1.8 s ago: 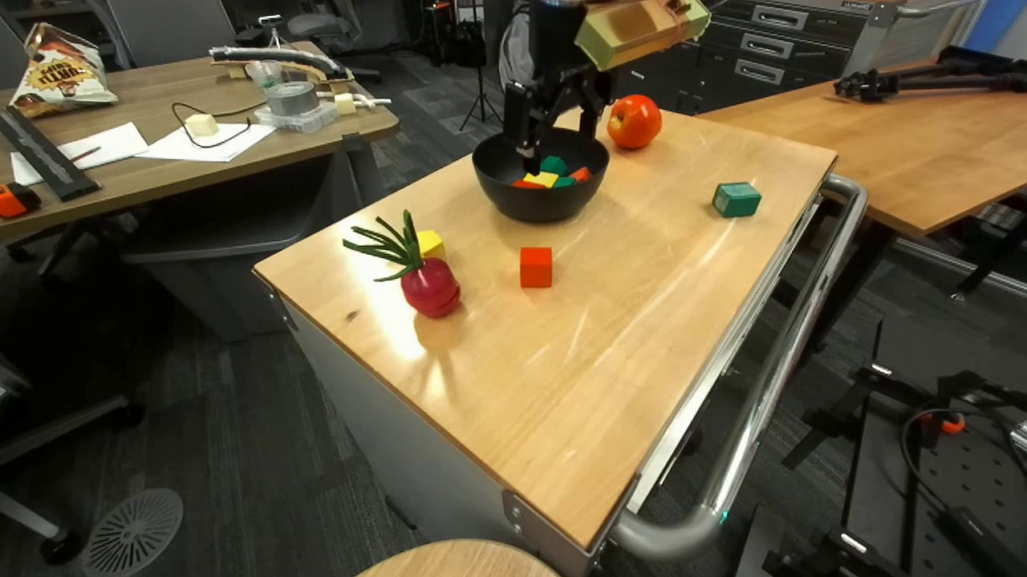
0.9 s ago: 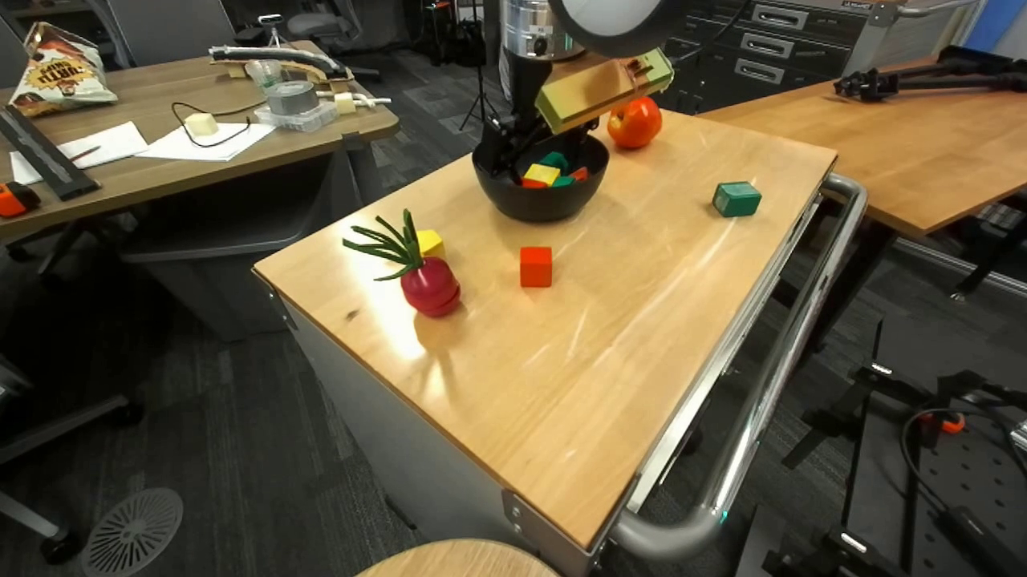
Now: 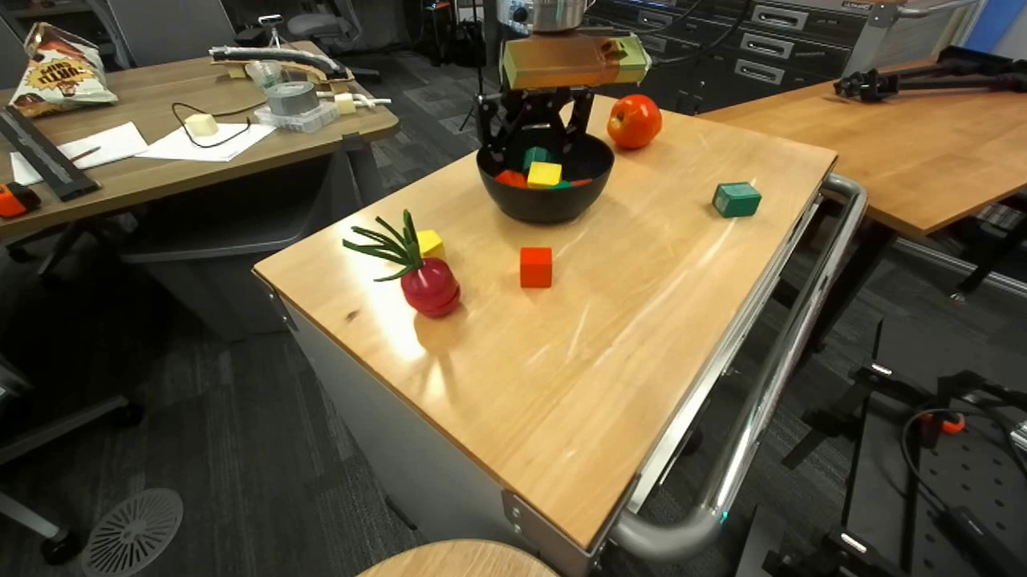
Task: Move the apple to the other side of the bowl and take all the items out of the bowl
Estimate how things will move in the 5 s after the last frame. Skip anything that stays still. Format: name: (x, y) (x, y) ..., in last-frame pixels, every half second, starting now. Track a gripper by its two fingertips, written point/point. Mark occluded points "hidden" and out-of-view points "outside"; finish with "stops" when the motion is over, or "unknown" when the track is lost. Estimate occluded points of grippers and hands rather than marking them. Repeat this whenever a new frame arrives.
green cylinder block: (538, 162) (539, 163) (542, 160) (614, 96) (682, 123) (670, 170) (663, 178) stops
red cube: (512, 184) (517, 189) (523, 192) (522, 192) (522, 192) (522, 192) (522, 192) (522, 192) (522, 192) (527, 188) (534, 187)
gripper: (554, 170)/(506, 178) (554, 178)/(527, 182) (556, 173)/(530, 179) (640, 81)/(614, 93) (699, 132)/(673, 138) (696, 179)/(668, 185) (684, 141)/(628, 155) (644, 77)/(587, 100) (571, 140)/(514, 165) (538, 171)/(502, 188) (541, 182)/(521, 192)

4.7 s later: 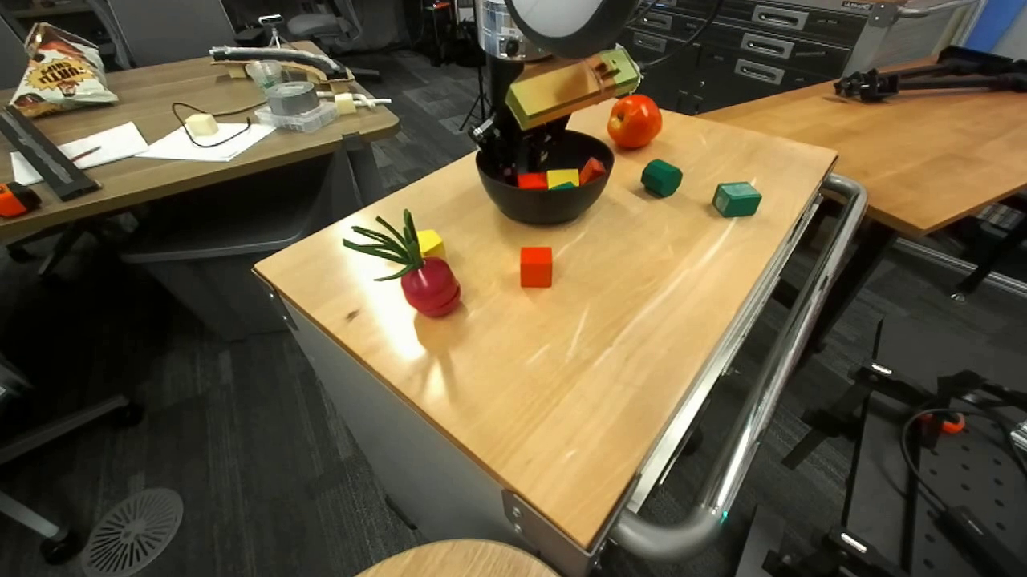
black bowl: (544, 176) (549, 177) (553, 178) (567, 182) stops
red cube: (533, 186) (536, 188) (539, 190) (560, 198) (561, 197) (539, 177) (500, 134) (565, 151) (648, 188) (670, 264) (672, 285)
yellow cube: (562, 181) (564, 183) (566, 184) (584, 188) (587, 189) (571, 173) (537, 134) (604, 137) (687, 170) (707, 248) (708, 266)
orange-red block: (589, 171) (592, 173) (595, 175) (611, 176) (610, 181) (598, 186) stops
gripper: (533, 177)/(511, 187) (555, 178)/(524, 196) (569, 168)/(521, 197) (595, 182)/(550, 214) (593, 188)/(552, 217) (573, 162)/(528, 186) (533, 115)/(482, 134) (599, 124)/(562, 165) (680, 149)/(654, 199) (693, 235)/(669, 285) (698, 249)/(674, 301)

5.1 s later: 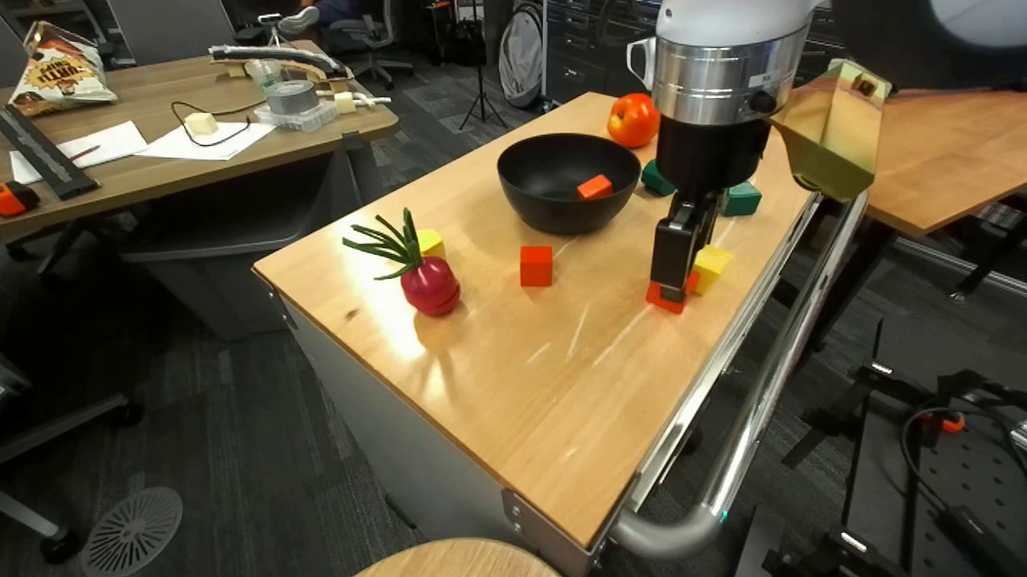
green cube: hidden hidden hidden hidden hidden (586, 206) (587, 204) (570, 193) (519, 146) (498, 172) (549, 281)
gripper: (696, 245)/(672, 298) (652, 152)/(621, 202) (607, 70)/(566, 109) (606, 119)/(566, 158) (606, 163)/(568, 203) (608, 177)/(577, 222) (606, 191)/(586, 222) (592, 191)/(578, 211) (541, 124)/(522, 142) (536, 166)/(521, 189) (574, 270)/(567, 300)

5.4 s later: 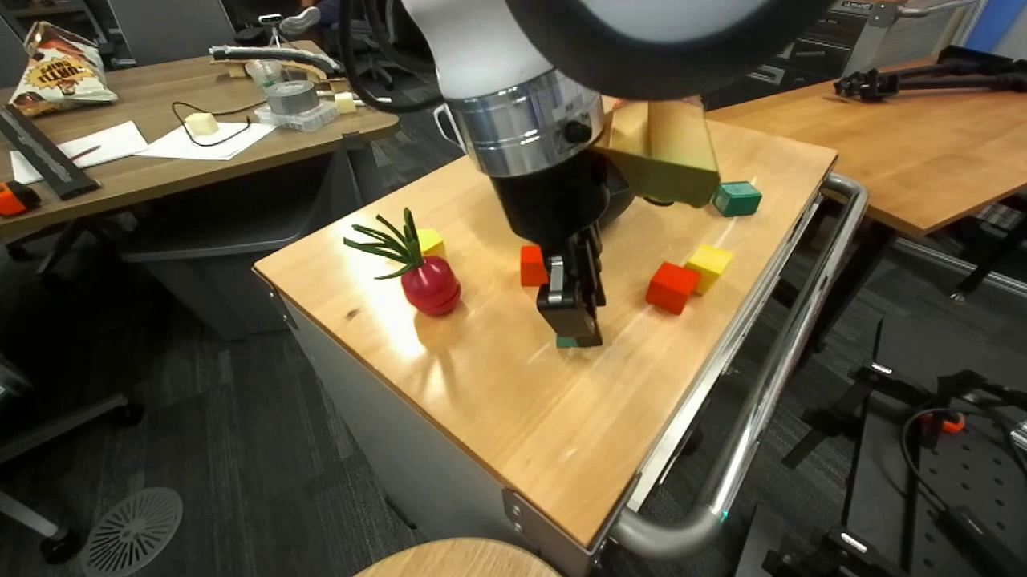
gripper: (593, 307)/(590, 341) (551, 194)/(540, 264) outside/(542, 43) (575, 1)/(552, 61) (570, 93)/(551, 148) (572, 138)/(552, 187) (586, 159)/(566, 206) (583, 174)/(568, 215) (579, 178)/(574, 192) (576, 175)/(571, 187) (568, 140)/(553, 185)

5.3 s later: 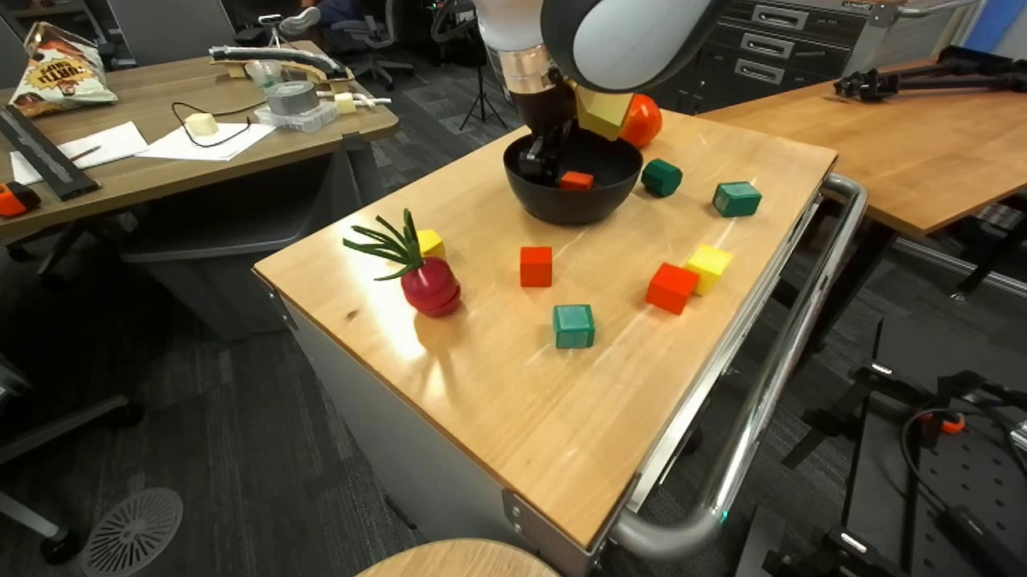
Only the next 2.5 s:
orange-red block: (576, 183) (575, 183) (566, 176) (527, 163) (453, 163) (428, 192)
gripper: (575, 144)/(554, 197) (586, 169)/(557, 211) (573, 190)/(559, 207) (526, 131)/(513, 147) (426, 118)/(412, 140) (424, 198)/(413, 219)

